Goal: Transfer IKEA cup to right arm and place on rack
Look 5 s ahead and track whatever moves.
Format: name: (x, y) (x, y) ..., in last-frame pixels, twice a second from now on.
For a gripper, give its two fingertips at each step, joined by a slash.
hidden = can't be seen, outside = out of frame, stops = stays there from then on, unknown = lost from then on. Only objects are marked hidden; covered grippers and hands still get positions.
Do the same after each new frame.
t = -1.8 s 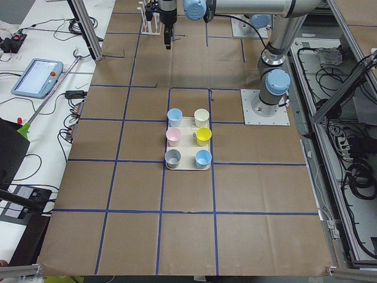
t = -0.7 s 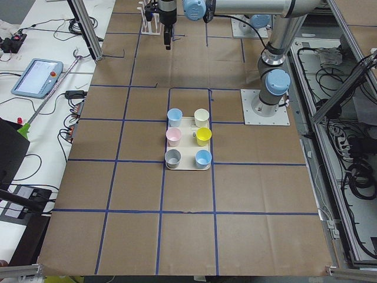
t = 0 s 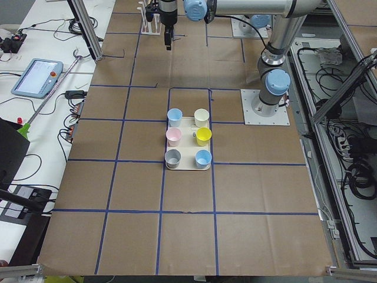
light blue cup: (175, 117) (175, 117) (175, 117) (175, 117) (175, 117) (175, 118) (175, 117) (173, 114) (171, 110) (168, 103) (158, 82)
robot's left gripper: (169, 51)/(171, 39) (169, 56)/(172, 44) (173, 79)/(175, 65) (176, 96)/(177, 82) (176, 111)/(177, 98) (177, 116)/(177, 102) (177, 117)/(178, 105) (177, 115)/(177, 110) (175, 112)/(175, 112) (169, 96)/(169, 96) (160, 74)/(160, 74)
robot's right gripper: outside outside outside outside outside outside outside outside outside outside outside/(175, 3)

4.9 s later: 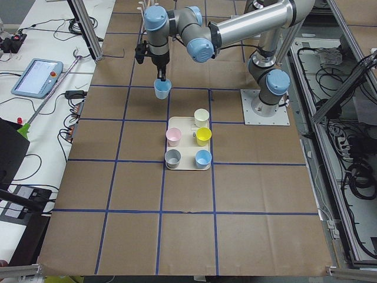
light blue cup: (163, 88) (147, 66) (131, 44) (137, 37) (143, 30) (150, 23) (154, 23) stops
robot's left gripper: (164, 80)/(164, 80) (148, 60)/(148, 60) (136, 39)/(136, 39) (144, 34)/(145, 33) (149, 26)/(150, 25) (158, 22)/(158, 22) (163, 23)/(163, 22) stops
robot's right gripper: outside/(175, 1) outside/(177, 5) outside/(178, 6) outside/(178, 8) (169, 2)/(177, 13) (168, 5)/(176, 16) (163, 5)/(172, 16) (160, 10)/(169, 20) (156, 10)/(165, 21) (154, 14)/(163, 24) (152, 16)/(162, 26)

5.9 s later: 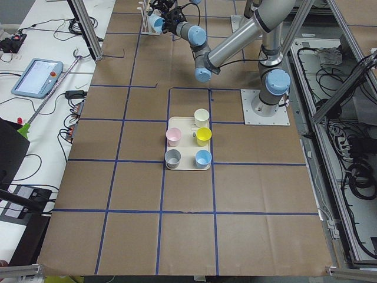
light blue cup: (157, 22) (157, 22) (157, 23) (157, 23) (155, 21) (151, 16) (145, 8) (140, 2) (138, 2) stops
robot's left gripper: (164, 22)/(164, 21) (164, 21)/(164, 21) (164, 21)/(164, 21) (159, 24)/(166, 18) (156, 30)/(168, 21) (152, 38)/(163, 27) (140, 50)/(147, 37) (145, 53)/(149, 40) (167, 50)/(168, 39) (173, 49)/(174, 38) (175, 59)/(177, 47)
robot's right gripper: (150, 16)/(159, 26) (150, 18)/(159, 27) (151, 20)/(157, 27) (151, 20)/(157, 27) (150, 18)/(156, 25) (145, 11)/(149, 17) (139, 2)/(141, 2) outside outside outside (133, 3)/outside

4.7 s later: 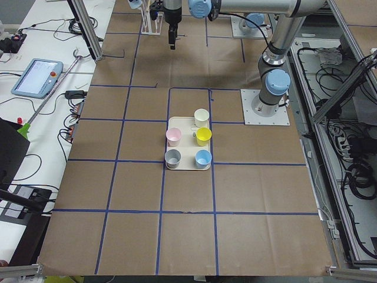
light blue cup: (135, 1) (137, 4) (139, 10) (141, 14) stops
cream cup: (201, 118) (201, 118) (201, 118) (201, 118) (201, 118) (201, 118) (202, 119) (199, 119) (189, 112) (171, 93) (153, 75)
robot's left gripper: (173, 50)/(175, 39) (182, 69)/(183, 57) (195, 96)/(196, 83) (196, 106)/(197, 92) (198, 113)/(199, 100) (203, 118)/(203, 105) (204, 116)/(204, 110) (202, 113)/(202, 113) (191, 108)/(192, 108) (177, 91)/(177, 90) (160, 77)/(160, 76)
robot's right gripper: outside (134, 4)/outside (135, 5)/outside (135, 3)/outside outside outside outside (134, 3)/outside (133, 1)/(136, 2) outside/(140, 7) outside/(147, 10)

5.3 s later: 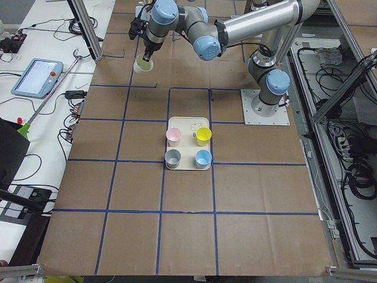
cream cup: (143, 64) (138, 45) (138, 35) (143, 34) (146, 27) (149, 21) stops
robot's left gripper: (147, 60)/(148, 60) (139, 34)/(140, 34) (148, 32)/(148, 32) (150, 32)/(150, 32) (155, 24)/(155, 23) (156, 20)/(157, 20) stops
robot's right gripper: outside/(147, 10) outside/(148, 11) outside/(147, 11) outside/(148, 12) (140, 1)/(148, 14) (140, 2)/(149, 15) (142, 5)/(150, 17) (144, 9)/(152, 21) (144, 10)/(153, 22) stops

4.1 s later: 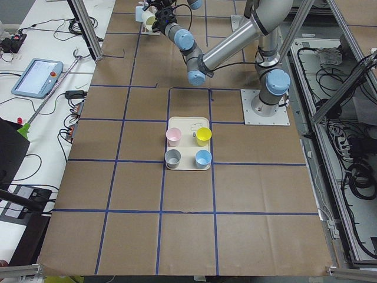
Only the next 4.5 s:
cream cup: (149, 21) (149, 21) (150, 21) (150, 21) (150, 21) (150, 20) (150, 20) (148, 19) (144, 12) hidden
robot's left gripper: (157, 19)/(157, 19) (157, 19)/(157, 19) (157, 19)/(157, 19) (157, 19)/(157, 18) (157, 19)/(157, 18) (154, 19)/(157, 18) (150, 23)/(163, 16) (147, 29)/(161, 21) (139, 37)/(152, 27) (133, 49)/(141, 37)
robot's right gripper: (144, 11)/(153, 22) (145, 12)/(153, 24) (145, 12)/(153, 24) (145, 13)/(154, 25) (145, 15)/(152, 24) (145, 14)/(152, 23) (145, 14)/(152, 23) (143, 12)/(150, 22) (139, 5)/(143, 12) outside

